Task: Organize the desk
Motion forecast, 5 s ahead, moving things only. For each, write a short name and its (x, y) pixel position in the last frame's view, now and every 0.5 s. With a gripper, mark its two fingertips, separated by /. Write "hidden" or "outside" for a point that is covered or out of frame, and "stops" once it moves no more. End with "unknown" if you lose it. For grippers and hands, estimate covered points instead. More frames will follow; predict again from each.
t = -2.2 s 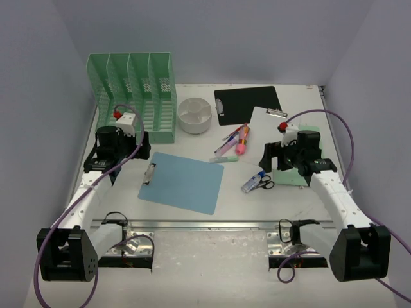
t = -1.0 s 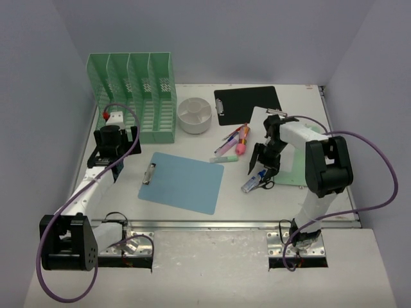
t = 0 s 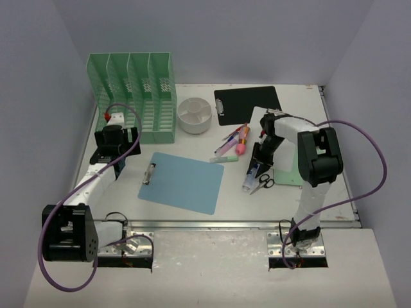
clear bottle with blue cap: (250, 178) (232, 137) (213, 95) (206, 97) (204, 101) (200, 102) stops
robot's left gripper: (109, 147)/(132, 146) (134, 136)/(154, 145) (141, 137)/(160, 147) (141, 137)/(160, 146) (141, 137)/(160, 146) (141, 137)/(160, 146) (139, 136)/(159, 145) (137, 134)/(157, 144) (135, 137)/(155, 146) (135, 138)/(155, 147) (136, 140)/(156, 149)
robot's right gripper: (249, 174)/(254, 176) (239, 96)/(244, 95) (211, 84)/(217, 82) (203, 88)/(208, 86) (201, 92)/(207, 90) (198, 99)/(207, 96) (218, 87)/(225, 85) (257, 145)/(263, 144) (258, 167)/(264, 167) (265, 180)/(270, 181) (268, 179)/(272, 181)

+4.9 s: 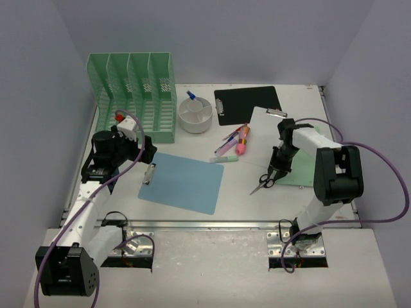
black-handled scissors: (263, 184) (263, 184) (264, 184) (264, 184) (258, 171) (253, 157) (233, 102) (199, 83) (190, 89) (184, 96) (184, 105)
robot's right gripper: (268, 179)/(272, 181) (271, 183)/(274, 184) (273, 184)/(275, 185) (273, 181)/(275, 182) (269, 183)/(269, 183) (263, 154)/(263, 154) (241, 93)/(241, 93) (206, 73)/(206, 73) (192, 78)/(192, 78) (189, 84)/(189, 84) (185, 94)/(191, 90)

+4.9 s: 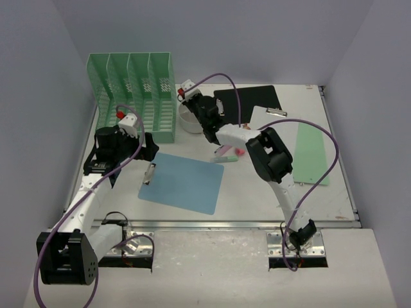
pink-capped tube of pencils: (243, 140) (243, 140) (243, 140) (243, 140) (243, 140) (243, 140) hidden hidden hidden (222, 108) (210, 92)
robot's right gripper: (188, 92)/(189, 91) (184, 94)/(190, 89) (234, 87)/(242, 86) (240, 142)/(245, 129) (247, 154)/(238, 141) (246, 156)/(236, 146) (242, 151)/(235, 145) (242, 153)/(236, 147) (235, 142)/(230, 135) (223, 115)/(221, 106) (208, 89)/(211, 81)

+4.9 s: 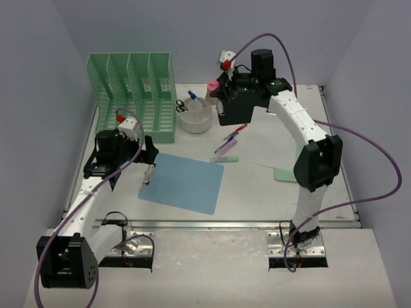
pink-capped tube of pencils: (212, 92) (201, 88) (195, 95) (195, 95) (195, 98) (195, 100) (195, 102) stops
robot's right gripper: (211, 93)/(213, 85) (199, 86)/(204, 81) (192, 92)/(196, 87) (193, 93)/(197, 87) (193, 95)/(197, 90) (191, 99)/(198, 90) (203, 102)/(208, 95) (230, 145)/(230, 143) (234, 160)/(235, 157) (232, 160)/(232, 156) (230, 158)/(230, 154)

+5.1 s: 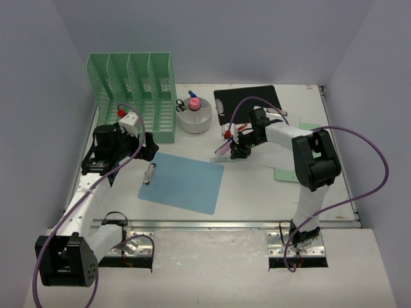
robot's left gripper: (139, 139)/(158, 148) (139, 139)/(159, 148) (139, 139)/(158, 148) (139, 138)/(158, 148) (157, 129)/(170, 151) (216, 167)/(208, 185) (230, 169)/(220, 184) (233, 174)/(228, 182) (232, 175)/(231, 178) (221, 162)/(221, 165) (203, 87)/(206, 89)
robot's right gripper: (230, 158)/(230, 154) (224, 164)/(223, 160) (221, 162)/(221, 157) (220, 162)/(219, 160) (217, 153)/(218, 152) (220, 168)/(223, 169) (224, 167)/(226, 168) (223, 169)/(225, 170) (218, 166)/(228, 169) (240, 115)/(257, 121) (250, 132)/(269, 129)

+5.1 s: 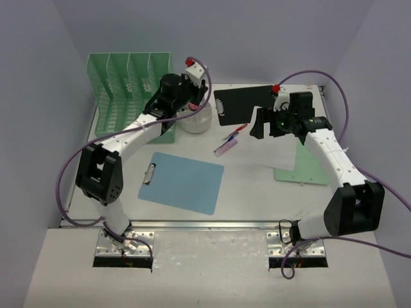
robot's left gripper: (204, 85)/(206, 87) (207, 92)/(209, 93) (206, 98)/(208, 100) (203, 95)/(211, 102) (248, 110)/(253, 116) (234, 143)/(238, 149) (235, 138)/(240, 144) (234, 143)/(238, 147) (236, 150)/(238, 154) (236, 156)/(237, 158) (221, 108)/(224, 110)
robot's right gripper: (251, 133)/(269, 130) (251, 132)/(270, 129) (251, 133)/(269, 130) (250, 134)/(268, 132) (257, 133)/(276, 132) (278, 128)/(298, 133) (276, 128)/(295, 133) stops

